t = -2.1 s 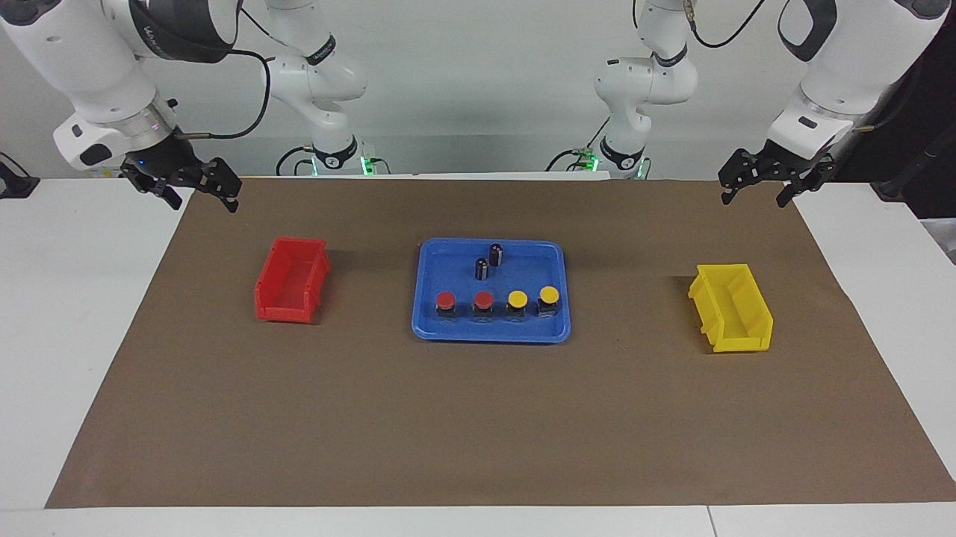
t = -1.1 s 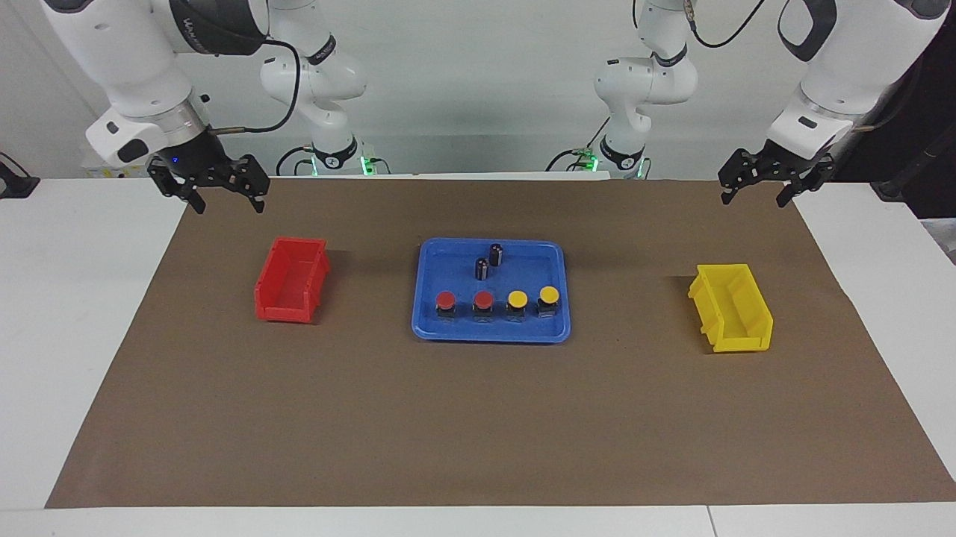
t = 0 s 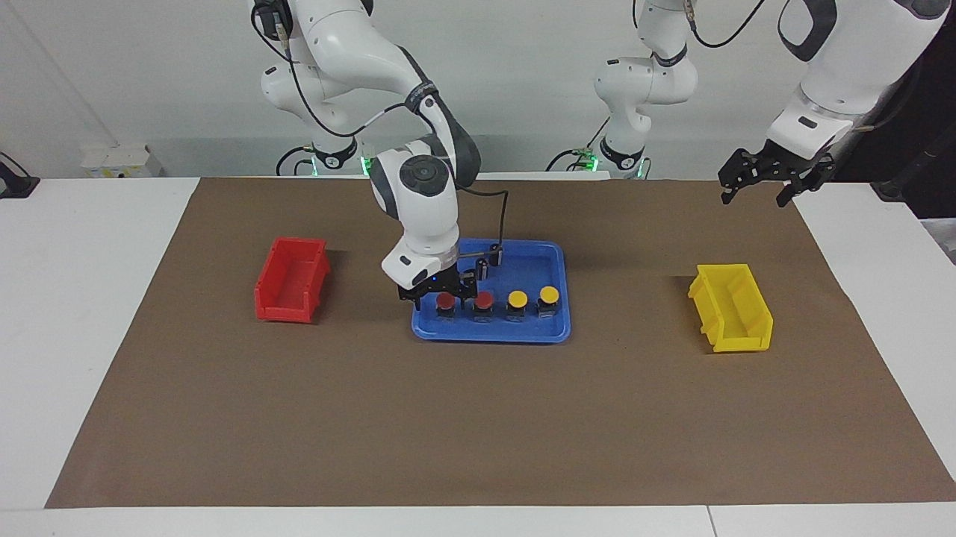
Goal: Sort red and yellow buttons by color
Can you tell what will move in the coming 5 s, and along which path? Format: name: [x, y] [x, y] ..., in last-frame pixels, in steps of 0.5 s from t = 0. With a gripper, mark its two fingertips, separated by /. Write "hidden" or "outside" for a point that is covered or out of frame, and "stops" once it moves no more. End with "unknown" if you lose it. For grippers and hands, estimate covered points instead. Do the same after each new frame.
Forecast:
red push button: [445, 304] [445, 304] [424, 300] [338, 283] [298, 272] stops
yellow push button: [548, 301] [548, 301] [548, 301] [548, 301] [548, 301] [548, 301] [549, 301] [566, 296] [707, 282] [735, 291] [729, 297]
robot's left gripper: [728, 201]/[780, 203] [728, 201]/[780, 203] [726, 195]/[777, 197] [699, 224]/[743, 222] [572, 275]/[608, 271] [538, 296]/[571, 292] [536, 300]/[558, 297] [555, 295]/[573, 292] [700, 277]/[720, 276] [747, 285]/[766, 285] [724, 292]/[742, 292]
robot's right gripper: [419, 308]/[460, 307] [431, 307]/[463, 306] [434, 305]/[452, 305] [311, 274]/[332, 274] [282, 269]/[301, 268] [282, 265]/[300, 263] [288, 270]/[306, 268] [272, 261]/[303, 258] [322, 249]/[360, 246] [471, 314]/[503, 315] [473, 318]/[502, 320]

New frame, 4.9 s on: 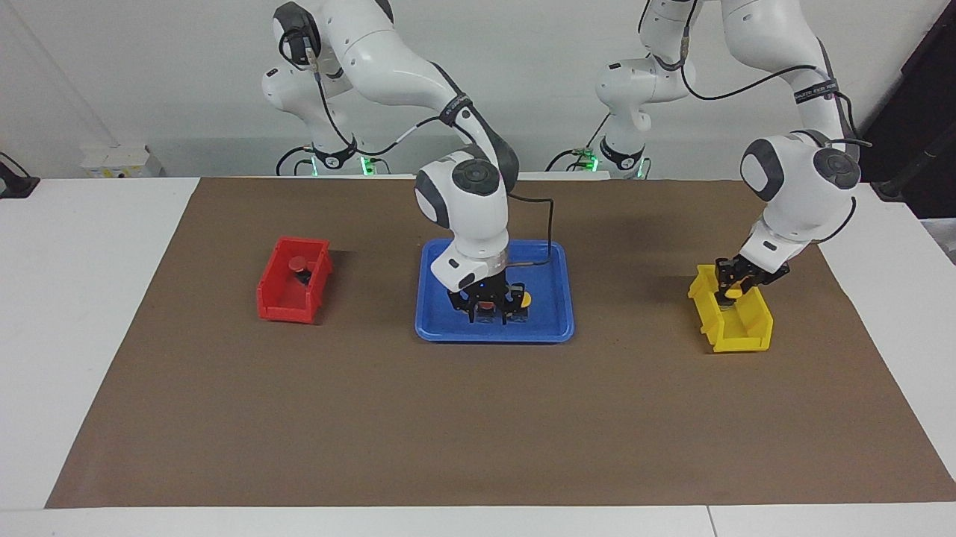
red push button: [487, 306] [487, 306] [486, 303] [353, 263] [278, 261] [280, 281] [285, 288] [285, 301] stops
yellow push button: [520, 304] [520, 304] [520, 304] [520, 304] [520, 304] [520, 304] [523, 304] [544, 300] [709, 283] [758, 296] [751, 315]
robot's left gripper: [724, 292]/[742, 292] [724, 290]/[755, 289] [759, 234]/[809, 236] [728, 212]/[782, 216] [570, 288]/[614, 286] [507, 297]/[548, 294] [511, 308]/[536, 305] [530, 301]/[549, 298] [721, 272]/[742, 270] [756, 299]/[775, 297] [753, 312]/[772, 311]
robot's right gripper: [473, 320]/[503, 321] [475, 309]/[505, 311] [477, 305]/[495, 306] [352, 264]/[371, 263] [264, 261]/[282, 258] [271, 282]/[289, 279] [276, 286]/[294, 283] [248, 268]/[293, 261] [208, 213]/[260, 205] [198, 200]/[251, 194] [186, 201]/[240, 198]

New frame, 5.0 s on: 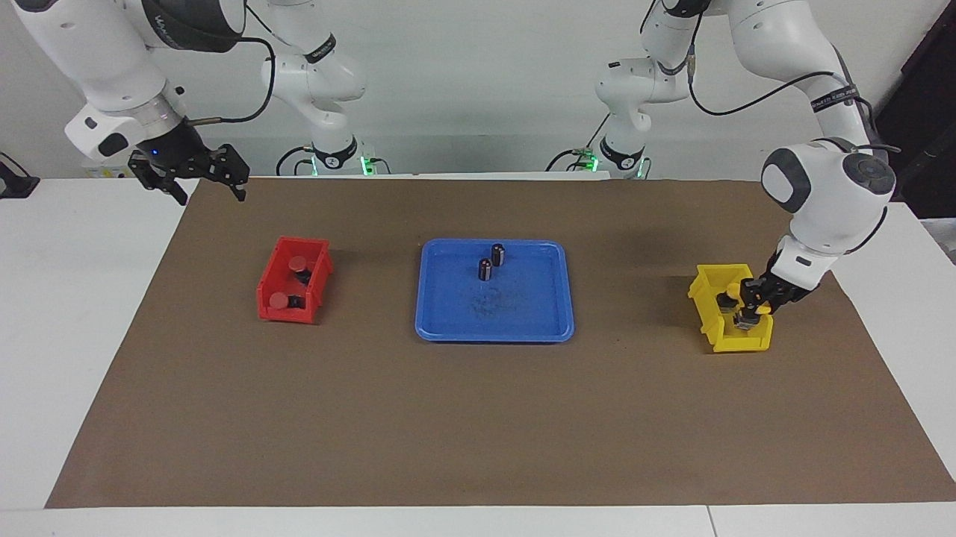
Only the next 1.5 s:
robot's left gripper: [751, 313]/[770, 312] [740, 328]/[758, 326] [736, 329]/[761, 327] [719, 309]/[764, 309]

